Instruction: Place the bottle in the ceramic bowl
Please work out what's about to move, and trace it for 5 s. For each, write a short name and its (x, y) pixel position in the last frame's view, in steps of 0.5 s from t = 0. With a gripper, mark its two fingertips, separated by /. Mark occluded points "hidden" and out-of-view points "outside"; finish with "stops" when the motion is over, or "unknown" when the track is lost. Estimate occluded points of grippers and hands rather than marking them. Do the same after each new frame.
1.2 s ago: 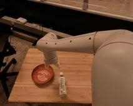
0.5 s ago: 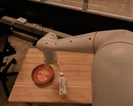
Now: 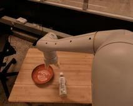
small plastic bottle: (63, 85) (63, 85) (63, 85) (63, 85) (63, 85) (63, 85) (63, 85) (62, 86) (61, 84) (59, 78) (55, 71)
robot's right gripper: (46, 71)/(59, 69) (46, 71)/(59, 69) (46, 71)/(59, 69) (50, 74)/(63, 72) (54, 79)/(66, 78) (55, 83)/(67, 82) (56, 83)/(68, 83) (57, 85)/(66, 85) (62, 85)/(63, 86) (61, 79)/(62, 79) (54, 71)/(55, 71)

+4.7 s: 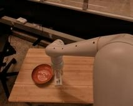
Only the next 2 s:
small plastic bottle: (58, 75) (53, 69) (48, 65) (46, 67) (43, 69)
robot's right gripper: (58, 76)/(59, 76) (53, 68)/(54, 68) (48, 65)/(49, 65) (44, 68)/(47, 67) (38, 72)/(48, 68)

